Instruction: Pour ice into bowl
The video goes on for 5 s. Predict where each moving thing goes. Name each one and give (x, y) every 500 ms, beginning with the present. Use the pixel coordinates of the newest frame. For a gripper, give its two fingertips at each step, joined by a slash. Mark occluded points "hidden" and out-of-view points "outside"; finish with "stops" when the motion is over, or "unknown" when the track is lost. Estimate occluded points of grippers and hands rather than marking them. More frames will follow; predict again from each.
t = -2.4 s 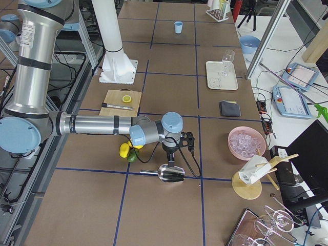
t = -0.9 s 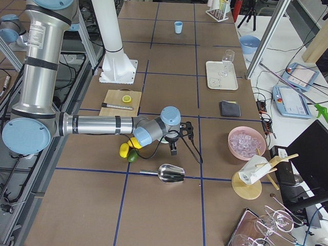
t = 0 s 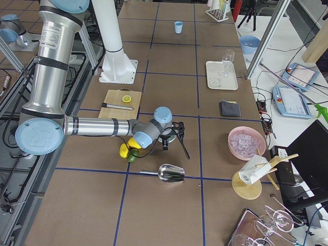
light green bowl: (167, 135) (167, 135) (169, 126) (173, 109) (174, 77) (175, 60) (176, 59) (175, 60) stops
robot's left gripper: outside outside outside outside outside outside outside outside outside outside (182, 3)/(179, 4)
robot's right gripper: (166, 135)/(166, 147) (165, 140)/(165, 145) (167, 131)/(167, 132) (176, 100)/(176, 101) (174, 72)/(173, 73) (172, 60)/(172, 60) (172, 64)/(172, 64) (170, 67)/(170, 67) (173, 57)/(170, 62) (176, 60)/(171, 70) (176, 68)/(171, 78)

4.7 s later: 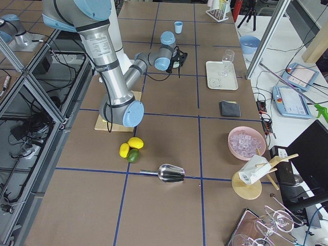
robot's left gripper: outside (181, 8)/(179, 10) (175, 18)/(175, 21) (172, 19)/(173, 23) (172, 19)/(173, 24) (174, 22)/(174, 26) (175, 25)/(175, 30) (176, 24)/(176, 30) (178, 24)/(179, 29) stops
robot's right gripper: (176, 63)/(171, 73) (177, 69)/(171, 79) (177, 71)/(172, 81) (177, 70)/(172, 81) (177, 69)/(172, 80) (176, 68)/(172, 79) stops

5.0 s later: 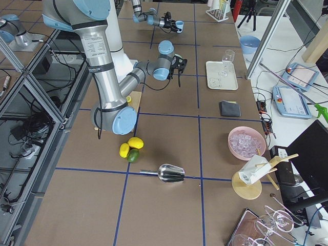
light blue cup: (179, 27) (180, 27) (181, 27) (181, 29) (178, 37) (175, 41) (173, 45) (172, 48) stops
robot's left gripper: (180, 24)/(181, 29) (181, 24)/(182, 29) (184, 26)/(184, 30) (185, 28)/(183, 34) (182, 36)/(179, 44) (181, 40)/(178, 47) (178, 42)/(175, 49) (177, 47)/(174, 52) (177, 49)/(174, 52) (177, 48)/(175, 50) (178, 47)/(175, 48)
robot's right gripper: (177, 67)/(172, 78) (176, 65)/(171, 76) (176, 65)/(171, 76) (176, 70)/(170, 81) (176, 79)/(170, 89) (178, 82)/(172, 93) (179, 84)/(173, 95) (180, 85)/(174, 96) stops

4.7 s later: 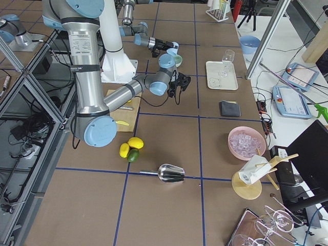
light blue cup: (173, 49) (173, 47) (174, 46) (174, 42) (175, 39) (175, 35) (176, 31) stops
robot's left gripper: (178, 47)/(175, 49) (178, 46)/(175, 48) (179, 42)/(175, 46) (178, 39)/(175, 47) (177, 36)/(176, 43) (176, 32)/(177, 39) (177, 29)/(178, 35) (178, 26)/(179, 31) stops
robot's right gripper: (181, 85)/(175, 96) (181, 85)/(175, 96) (182, 84)/(175, 95) (182, 83)/(176, 94) (182, 82)/(177, 94) (183, 79)/(178, 91) (184, 78)/(178, 89) stops

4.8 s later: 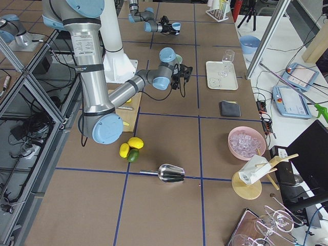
robot's left gripper: (177, 26)/(179, 31) (177, 26)/(179, 31) (176, 24)/(180, 29) (177, 20)/(181, 25) (181, 15)/(185, 20) (184, 13)/(186, 19) (185, 14)/(186, 20) (187, 13)/(187, 21) (189, 12)/(187, 20) (188, 9)/(186, 15) (187, 1)/(184, 7)
robot's right gripper: (183, 76)/(178, 88) (183, 75)/(178, 87) (183, 75)/(178, 87) (182, 75)/(177, 87) (182, 75)/(177, 87) (182, 75)/(177, 87) (182, 74)/(177, 86) (182, 73)/(177, 85) (182, 73)/(177, 85) (181, 71)/(176, 82) (176, 60)/(172, 71)

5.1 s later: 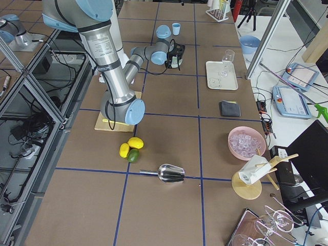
light green bowl: (174, 61) (174, 61) (174, 61) (174, 61) (174, 61) (175, 70) (177, 88) (180, 106) (177, 121) (173, 127) (171, 128)
robot's left gripper: outside/(183, 5) outside stops
robot's right gripper: (175, 57)/(171, 68) (174, 52)/(171, 62) (173, 56)/(171, 64) (172, 61)/(170, 69) (171, 64)/(170, 70) (173, 63)/(173, 63) (177, 71)/(177, 71) (179, 106)/(179, 106) (175, 131)/(175, 131) (172, 135)/(172, 135) (169, 135)/(169, 136)

